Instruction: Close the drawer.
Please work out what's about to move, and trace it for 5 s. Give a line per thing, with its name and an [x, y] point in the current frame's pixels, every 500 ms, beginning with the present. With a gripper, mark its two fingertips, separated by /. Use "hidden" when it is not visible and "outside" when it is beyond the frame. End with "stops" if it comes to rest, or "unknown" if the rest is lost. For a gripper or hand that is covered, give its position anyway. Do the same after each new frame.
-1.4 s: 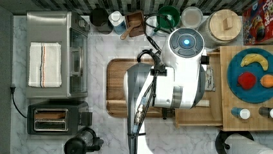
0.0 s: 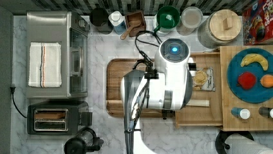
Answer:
wooden drawer with black handle: [197, 89] [197, 89] [197, 89] [197, 89] [203, 89] [210, 89] [218, 89] [227, 89] [236, 89] [240, 89] [243, 89]
gripper: [168, 88]/[154, 76] [151, 86]/[146, 83] [143, 85]/[140, 84] [148, 89]/[144, 88] [157, 91]/[153, 91] [170, 90]/[167, 90] [183, 89]/[180, 89] [193, 88]/[189, 88] [202, 87]/[198, 88] [206, 86]/[202, 87] [205, 83]/[201, 84]

